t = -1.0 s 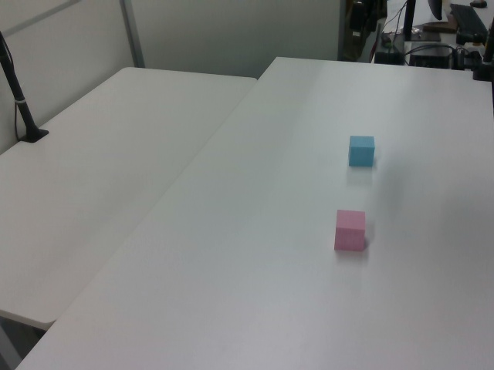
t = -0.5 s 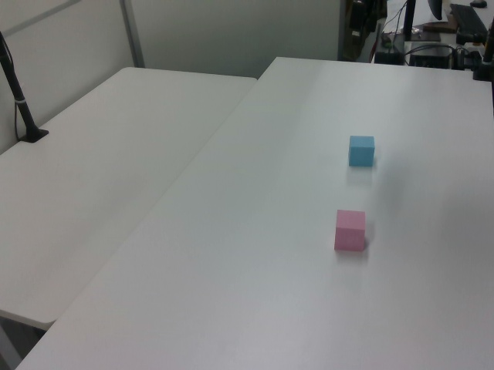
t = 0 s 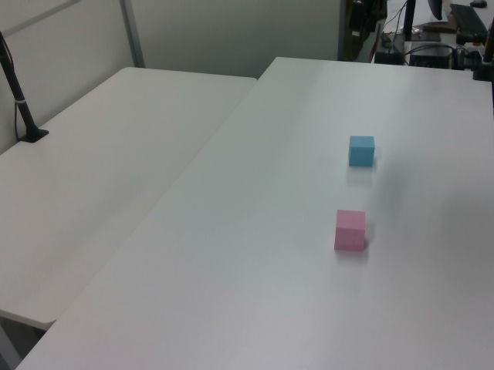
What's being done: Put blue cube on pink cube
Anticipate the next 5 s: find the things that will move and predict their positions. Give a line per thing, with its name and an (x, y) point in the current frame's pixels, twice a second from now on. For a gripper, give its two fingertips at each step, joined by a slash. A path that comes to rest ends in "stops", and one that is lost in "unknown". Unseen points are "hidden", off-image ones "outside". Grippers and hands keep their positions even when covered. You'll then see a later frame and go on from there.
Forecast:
blue cube: (361, 151) (361, 151) (361, 151) (361, 151) (361, 151) (361, 151) (361, 151) (361, 151) (361, 150) (361, 139) (376, 87)
gripper: (370, 32)/(357, 46) (370, 32)/(356, 46) (369, 34)/(356, 48) (360, 40)/(346, 53) (355, 58)/(344, 72) (360, 123)/(360, 139) (364, 125)/(363, 141) (364, 138)/(363, 155) (362, 147)/(362, 159) (362, 137)/(361, 147) (377, 83)/(376, 92)

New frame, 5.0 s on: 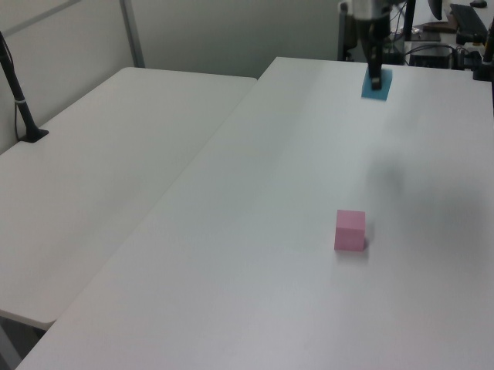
blue cube: (377, 84) (377, 76) (375, 102) (368, 138) (358, 165) (357, 183) (348, 209) (344, 213) (343, 213) (341, 227) (374, 248)
gripper: (378, 79)/(377, 88) (378, 73)/(378, 82) (374, 100)/(376, 111) (364, 137)/(366, 150) (355, 162)/(358, 176) (355, 177)/(358, 191) (348, 203)/(350, 218) (343, 205)/(344, 222) (347, 196)/(348, 221) (357, 157)/(359, 180) (362, 136)/(367, 155)

